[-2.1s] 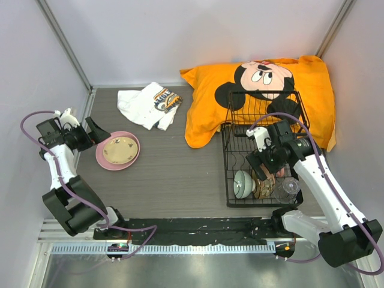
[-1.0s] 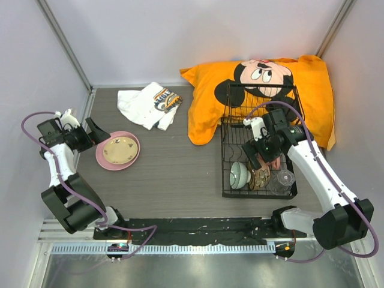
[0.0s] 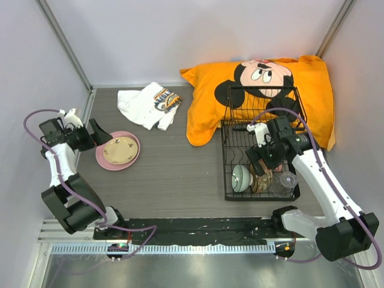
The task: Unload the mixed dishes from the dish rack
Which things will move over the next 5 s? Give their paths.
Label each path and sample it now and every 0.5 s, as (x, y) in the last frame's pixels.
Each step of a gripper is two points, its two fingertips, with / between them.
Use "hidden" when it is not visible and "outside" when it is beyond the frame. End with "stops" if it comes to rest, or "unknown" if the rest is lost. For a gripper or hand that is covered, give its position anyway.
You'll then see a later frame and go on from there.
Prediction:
robot's left gripper: (97, 142)/(112, 136) (127, 138)/(139, 142) (178, 138)/(186, 145) (222, 143)/(232, 148) (243, 153)/(254, 156) (247, 159)/(259, 163) (245, 173)/(258, 178) (250, 172)/(264, 177) (258, 177)/(271, 182) (260, 179)/(271, 185) (261, 184)/(269, 188)
robot's right gripper: (257, 172)/(273, 162) (255, 170)/(271, 158) (262, 147)/(283, 136) (279, 128)/(305, 122) (286, 130)/(311, 127) (286, 133)/(311, 130) (287, 134)/(313, 132) (286, 140)/(311, 137) (287, 145)/(312, 142) (286, 147)/(311, 143) (286, 149)/(311, 145)

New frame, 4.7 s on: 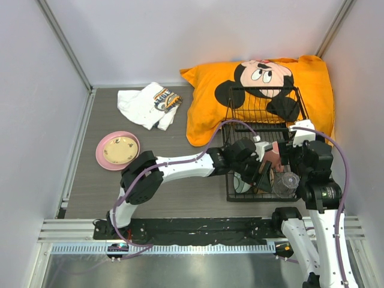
brown floral bowl: (263, 178) (263, 178) (263, 178) (263, 178) (264, 176) (262, 177) (260, 178) (258, 167) (259, 163) (257, 162) (247, 155)
pale green bowl: (244, 179) (244, 179) (243, 179) (243, 179) (241, 177) (240, 177) (239, 176) (234, 176) (237, 176) stops
robot's left gripper: (261, 185)/(271, 190) (260, 184)/(265, 187) (259, 186)/(261, 187) (260, 185)/(262, 186) (262, 182)/(263, 183) (264, 180)/(265, 180) (260, 177)/(261, 177) (262, 165)/(263, 166) (266, 161)/(266, 162) (265, 162)/(265, 162) (255, 157)/(256, 157)
robot's right gripper: (286, 149)/(311, 144) (286, 149)/(311, 145) (286, 151)/(311, 146) (286, 153)/(310, 148) (286, 153)/(310, 148) (286, 154)/(309, 149) (285, 156)/(308, 151) stops

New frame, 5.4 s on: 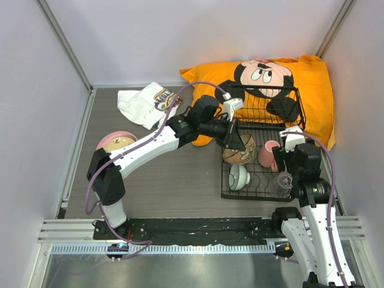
brown floral bowl: (239, 149) (210, 146) (186, 145) (169, 146) (158, 146) (158, 143) stops
robot's left gripper: (245, 148)/(246, 148) (216, 144)/(216, 145) (192, 149)/(193, 150) (173, 151)/(174, 151) (168, 147)/(168, 147) (167, 144)/(168, 145) (167, 145)/(168, 146) (169, 146)/(173, 150) (185, 146)/(195, 155) (221, 162)/(227, 172) (235, 176)/(243, 185)

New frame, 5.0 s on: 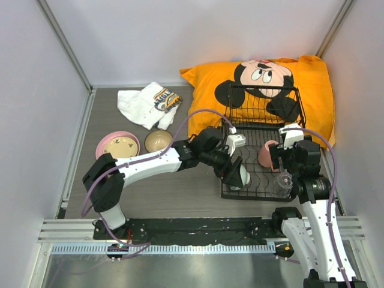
pale green bowl: (239, 176) (239, 176) (239, 176) (239, 176) (241, 176) (242, 172) (241, 168) (239, 156) (223, 135) (197, 129) hidden
robot's left gripper: (235, 176)/(243, 185) (237, 176)/(245, 184) (239, 175)/(246, 181) (241, 176)/(244, 178) (243, 182)/(244, 182) (243, 179)/(243, 179) (242, 172)/(242, 172) (244, 159)/(244, 159) (228, 146)/(228, 146) (192, 136)/(193, 136) (159, 144)/(159, 144)

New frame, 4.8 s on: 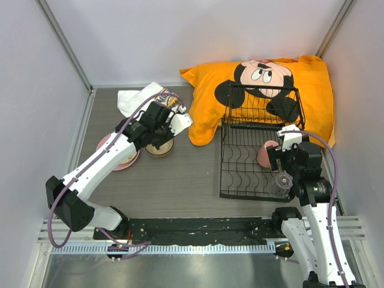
robot's left gripper: (163, 139)/(163, 139) (156, 149)/(156, 149) (156, 152)/(156, 153) (158, 151)/(158, 153) (157, 147)/(159, 153) (155, 142)/(159, 155) (155, 137)/(162, 156) stops
robot's right gripper: (273, 155)/(295, 149) (273, 155)/(296, 148) (273, 155)/(296, 149) (273, 155)/(296, 149) (277, 160)/(300, 152) (279, 170)/(300, 160) (276, 183)/(295, 171) (275, 188)/(293, 175) (275, 187)/(291, 172) (275, 186)/(288, 170) (275, 188)/(287, 172)

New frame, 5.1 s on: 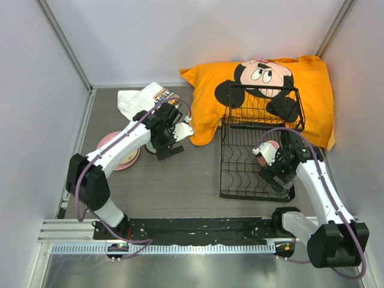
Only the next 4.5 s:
clear drinking glass: (281, 186) (282, 185) (283, 179) (273, 167) (257, 150) (249, 140) (246, 138) (245, 139) (233, 140) (213, 138)
robot's left gripper: (156, 138)/(164, 157) (156, 138)/(164, 157) (157, 139)/(165, 158) (172, 135)/(182, 153) (198, 129)/(209, 140) (218, 131)/(224, 141) (235, 142)/(237, 150) (238, 146)/(238, 147) (235, 149)/(235, 150) (209, 147)/(209, 147)
robot's right gripper: (275, 188)/(287, 172) (278, 186)/(287, 173) (281, 180)/(290, 167) (275, 169)/(286, 156) (258, 152)/(270, 140) (250, 144)/(260, 131) (247, 143)/(256, 130) (246, 147)/(255, 134) (245, 152)/(257, 134) (248, 152)/(263, 135)

